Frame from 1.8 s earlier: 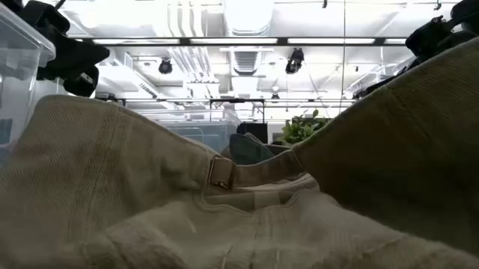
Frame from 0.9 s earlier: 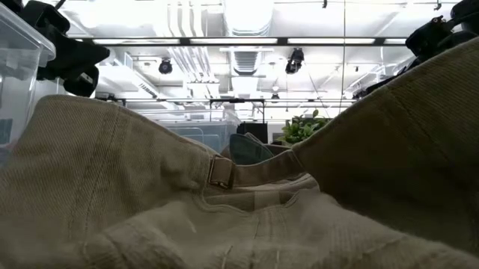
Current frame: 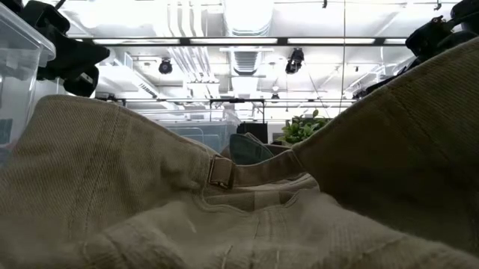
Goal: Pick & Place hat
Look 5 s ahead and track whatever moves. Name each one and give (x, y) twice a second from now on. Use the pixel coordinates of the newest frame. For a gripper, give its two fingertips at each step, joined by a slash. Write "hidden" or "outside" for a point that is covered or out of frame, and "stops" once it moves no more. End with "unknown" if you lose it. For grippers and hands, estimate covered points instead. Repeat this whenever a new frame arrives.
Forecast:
robot's right gripper: (367, 92)/(367, 92) (366, 90)/(366, 90) (390, 80)/(390, 80) (389, 76)/(375, 91) (370, 114)/(369, 122) (385, 92)/(389, 100) (438, 119)/(450, 124) (461, 147)/(478, 144) (450, 163)/(468, 161) (458, 172)/(459, 172) (427, 130)/(428, 130)

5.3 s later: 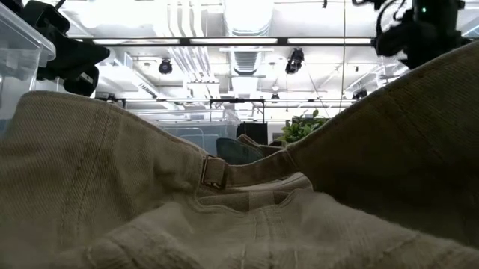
dark green cap: hidden hidden (376, 108) (362, 90) (332, 84) (283, 85) (261, 93) (252, 93) (241, 87) (229, 79) (217, 72)
robot's left gripper: (100, 50)/(100, 50) (100, 50)/(100, 50) (101, 36)/(101, 36) (109, 38)/(109, 38) (121, 47)/(116, 27) (144, 46)/(143, 27) (174, 50)/(176, 33) (183, 64)/(187, 50) (188, 62)/(188, 61) (187, 45)/(187, 45) (175, 47)/(175, 47)
robot's right gripper: (423, 101)/(424, 101) (394, 78)/(394, 78) (391, 73)/(391, 73) (369, 52)/(369, 52) (336, 50)/(336, 50) (288, 45)/(288, 45) (264, 52)/(264, 52) (255, 51)/(255, 52) (252, 51)/(253, 51) (256, 38)/(262, 43) (274, 3)/(281, 9)

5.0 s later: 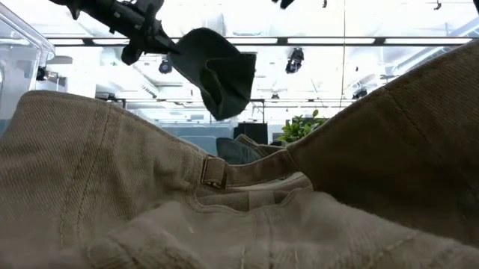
dark green cap: (217, 72) (210, 84) (203, 95) (196, 119) (187, 136) (181, 144) stops
robot's left gripper: (175, 47)/(175, 47) (170, 29)/(170, 28) (163, 69)/(163, 69) (165, 92)/(166, 91) (153, 108)/(162, 103) (145, 79)/(156, 72) (144, 39)/(151, 27) (151, 22)/(153, 6) outside outside outside
robot's right gripper: (274, 3)/(281, 9) (279, 1)/(286, 8) (284, 21)/(290, 25) (291, 35)/(295, 36) (291, 32)/(295, 34) (291, 32)/(296, 35) (329, 75)/(334, 74) (326, 87)/(334, 87) (325, 76)/(337, 78) (330, 101)/(348, 110) (323, 137)/(341, 145)

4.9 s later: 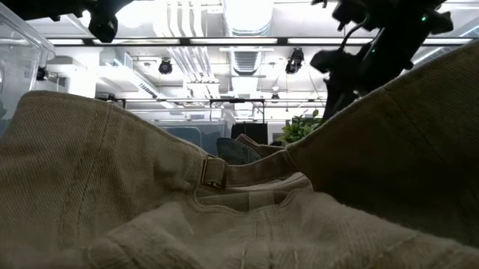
dark green cap: (270, 163) (270, 163) (303, 161) (311, 123) (287, 85) (257, 85) (233, 77) (231, 76) (228, 70) (216, 59) (195, 75)
beige cap with metal buckle: (247, 187) (247, 187) (263, 185) (266, 184) stops
robot's left gripper: outside outside (141, 2)/outside (145, 14)/outside (156, 42)/(154, 19) (163, 57)/(163, 34) (168, 60)/(168, 40) (168, 56)/(168, 55) (172, 54)/(172, 54) (170, 42)/(170, 41) (154, 55)/(155, 55)
robot's right gripper: (323, 132)/(341, 141) (317, 158)/(334, 165) (317, 143)/(317, 144) (314, 94)/(314, 94) (278, 45)/(278, 45) (247, 48)/(247, 49) (228, 40)/(228, 40) (227, 39)/(228, 40) (255, 22)/(261, 30) outside/(275, 13) (275, 8)/(279, 21)

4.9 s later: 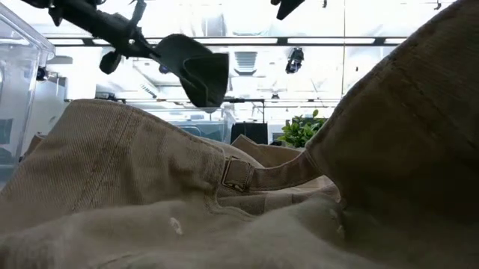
dark green cap: (195, 69) (195, 100) (192, 117) (187, 123) (186, 132) stops
beige cap with metal buckle: (266, 184) (266, 184) (266, 184) (266, 184) (266, 184) (266, 184) (266, 184) (266, 183) (265, 182) (249, 182) (228, 181)
robot's left gripper: (155, 52)/(155, 51) (157, 83)/(157, 83) (150, 107)/(154, 103) (144, 99)/(155, 89) (141, 69)/(151, 58) (146, 42)/(151, 27) (152, 33)/(155, 18) (152, 32)/(156, 17) (155, 30)/(158, 15) (159, 38)/(163, 23) (166, 49)/(171, 35)
robot's right gripper: (274, 6)/(279, 19) (282, 25)/(285, 35) (287, 36)/(290, 44) (286, 36)/(289, 44) (287, 38)/(292, 47) (314, 76)/(317, 88) (369, 88)/(381, 105) (389, 72)/(420, 108) (370, 128)/(406, 162) (358, 164)/(362, 168) (298, 129)/(299, 130)

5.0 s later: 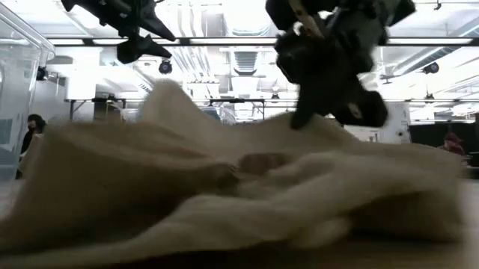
beige cap with metal buckle: (228, 181) (229, 144) (230, 108) (232, 96) (235, 99) (233, 84) (231, 69) (126, 26) (58, 2) (43, 6) (29, 18)
robot's left gripper: (166, 49)/(171, 35) (173, 47)/(175, 29) (185, 47)/(186, 26) (191, 43)/(192, 20) (200, 53)/(202, 31) (200, 58)/(201, 57) (190, 30)/(190, 29) outside outside outside outside
robot's right gripper: (298, 129)/(299, 130) (268, 81)/(268, 82) (260, 59)/(260, 60) (271, 68)/(271, 68) (265, 63)/(266, 63) (262, 60)/(264, 63) (264, 29)/(268, 45) outside/(286, 15) (288, 40)/(287, 49) (289, 65)/(285, 70) (289, 72)/(285, 76)

